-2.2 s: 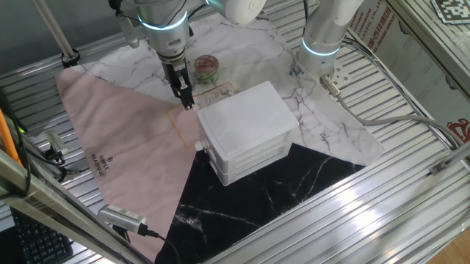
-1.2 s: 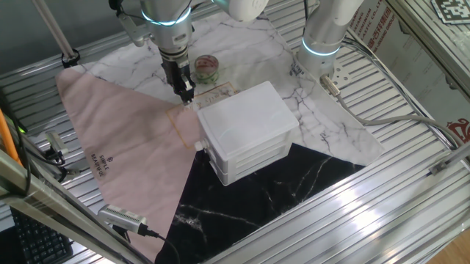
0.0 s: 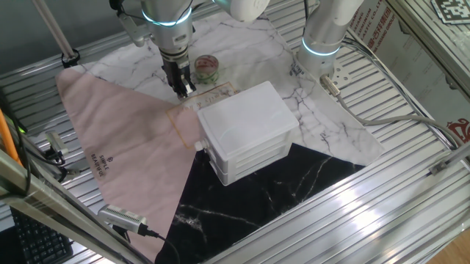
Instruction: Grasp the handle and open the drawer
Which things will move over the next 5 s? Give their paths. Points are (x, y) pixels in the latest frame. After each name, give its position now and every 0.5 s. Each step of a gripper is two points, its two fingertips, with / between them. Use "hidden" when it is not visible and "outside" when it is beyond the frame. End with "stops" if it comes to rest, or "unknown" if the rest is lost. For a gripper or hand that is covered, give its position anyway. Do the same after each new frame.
gripper: (181, 99)/(181, 99) (182, 98)/(182, 98) (183, 98)/(183, 98) (182, 98)/(182, 98) (171, 102)/(171, 102) (150, 122)/(150, 122) (156, 136)/(156, 136) (155, 150)/(155, 150) (162, 162)/(162, 162) (161, 163)/(161, 163) (164, 165)/(164, 165)

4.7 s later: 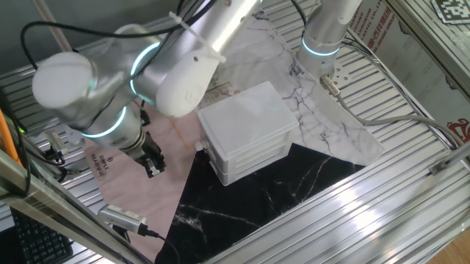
gripper: (162, 165)/(162, 165) (164, 167)/(164, 167) (168, 164)/(168, 164) (167, 167)/(167, 167) (168, 166)/(168, 166) (170, 166)/(170, 166) (174, 165)/(174, 165) (179, 163)/(179, 163) (180, 164)/(180, 164) stops

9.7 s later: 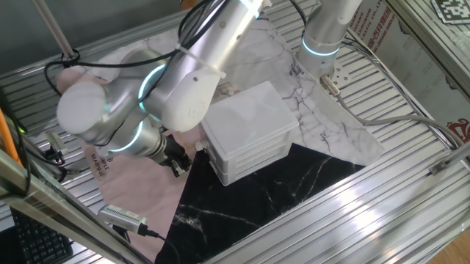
gripper: (189, 163)/(189, 163) (189, 164)/(189, 164) (192, 162)/(192, 162) (192, 162)/(192, 162) (194, 162)/(192, 160) (196, 168)/(189, 154) (198, 169)/(190, 153) (198, 170)/(191, 154) (199, 170)/(191, 154) (200, 168)/(193, 153) (201, 166)/(195, 153)

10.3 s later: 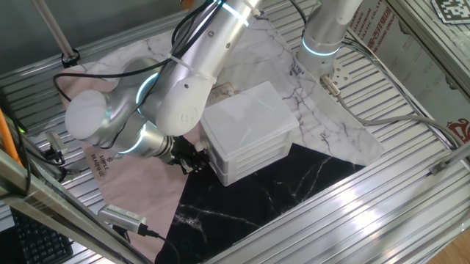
white plastic drawer: (245, 142) (244, 142) (243, 142) (241, 144) (241, 143) (241, 143) (240, 144) (239, 144) stops

